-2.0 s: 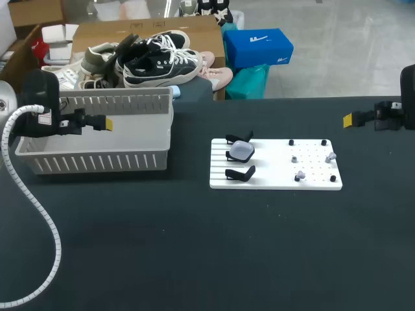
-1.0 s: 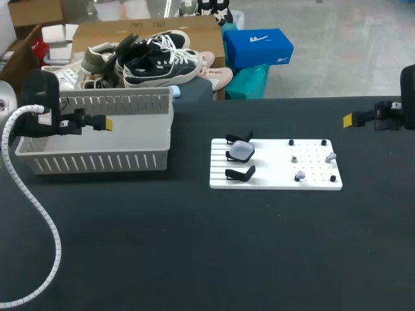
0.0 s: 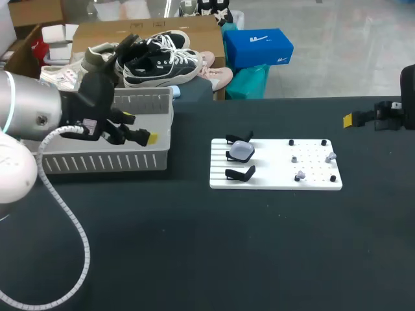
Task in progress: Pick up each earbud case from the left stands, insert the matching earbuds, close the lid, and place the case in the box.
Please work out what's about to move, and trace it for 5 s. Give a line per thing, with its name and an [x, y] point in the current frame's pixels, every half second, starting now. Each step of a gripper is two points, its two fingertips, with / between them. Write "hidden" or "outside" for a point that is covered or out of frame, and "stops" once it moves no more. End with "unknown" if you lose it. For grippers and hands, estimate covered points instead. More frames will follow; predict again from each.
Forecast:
robot's left gripper: [133, 121]/[154, 137] [159, 125]/[175, 149] [188, 133]/[198, 162] [208, 136]/[215, 166] [216, 137]/[223, 166] [218, 131]/[225, 157] [224, 134]/[231, 159] [231, 137]/[237, 162] [234, 140]/[237, 164] stops

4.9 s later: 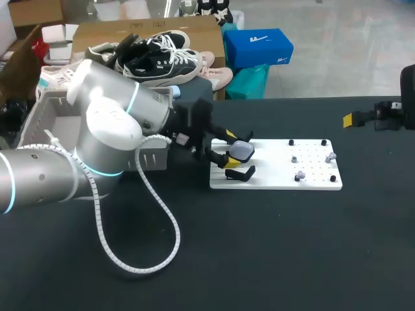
lavender earbud case: [241, 150] [241, 150] [241, 150] [241, 148] [239, 139] [238, 134] [242, 134] [253, 134] [261, 138] [265, 143] [263, 143]
robot's left gripper: [235, 141]/[237, 164] [235, 142]/[238, 164] [237, 148]/[238, 158] [238, 150]/[238, 157] [235, 138]/[237, 144] [232, 134]/[233, 141] [237, 133]/[239, 141] [249, 134]/[251, 142] [257, 138]/[259, 147] [261, 143]/[262, 151] [260, 149]/[261, 158]
robot's right gripper: [346, 123]/[375, 125] [346, 123]/[375, 125] [346, 123]/[375, 125] [346, 123]/[375, 125] [346, 123]/[375, 125] [346, 123]/[375, 125] [320, 138]/[348, 134] [293, 151]/[319, 145] [281, 150]/[305, 143] [278, 148]/[302, 142] [280, 139]/[303, 132]

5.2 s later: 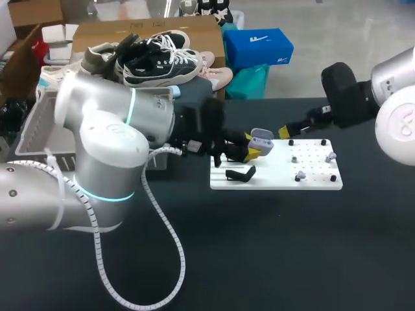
lavender earbud case: [261, 142] [254, 135] [248, 129] [246, 125] stops
robot's left gripper: [256, 146]/[258, 154] [248, 133]/[250, 142] [243, 129]/[245, 138] stops
robot's right gripper: [281, 135]/[305, 128] [302, 145]/[328, 140] [320, 153]/[348, 148] [330, 157]/[359, 150] [339, 164]/[367, 153] [345, 166]/[373, 150] [348, 166]/[373, 148] [341, 166]/[363, 144] [332, 165]/[352, 145] [327, 169]/[347, 150] [330, 162]/[339, 154]

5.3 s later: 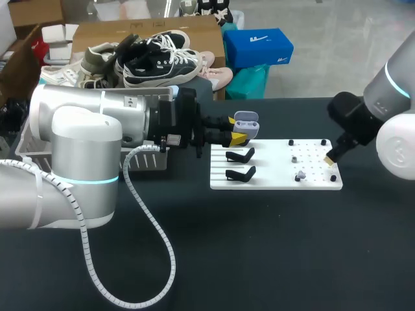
lavender earbud: hidden hidden hidden hidden hidden hidden hidden hidden hidden [325, 147] [315, 140]
robot's right gripper: [329, 161]/[338, 153] [329, 160]/[338, 152] [329, 161]/[337, 155] [329, 161]/[336, 155] [330, 158]/[334, 155] [334, 152]/[338, 150] [334, 158]/[338, 155] [338, 160]/[341, 157] [336, 160]/[341, 157] [326, 146]/[332, 146] [313, 142]/[320, 145]

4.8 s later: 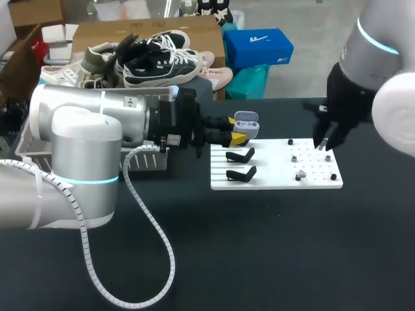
lavender earbud: [322, 144] [304, 133] [287, 126] [270, 119] [261, 117] [255, 117] [253, 120] [253, 122] stops
robot's right gripper: [319, 146]/[326, 147] [301, 134]/[308, 138] [276, 127]/[283, 131] [264, 118]/[270, 122] [260, 116]/[266, 120] [254, 116]/[261, 120] [252, 117]/[259, 120] [253, 119]/[259, 123] [250, 122]/[257, 126] [249, 125]/[255, 129] [239, 122]/[264, 135]

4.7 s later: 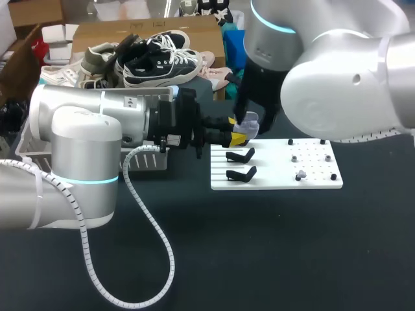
robot's right gripper: [243, 124]/[259, 132] [243, 127]/[278, 143] [275, 144]/[312, 159] [282, 155]/[315, 161] [284, 163]/[313, 168] [292, 174]/[316, 181] [291, 176]/[314, 184] [292, 176]/[310, 183] [295, 176]/[310, 182] [297, 177]/[306, 180] [299, 178]/[305, 180]

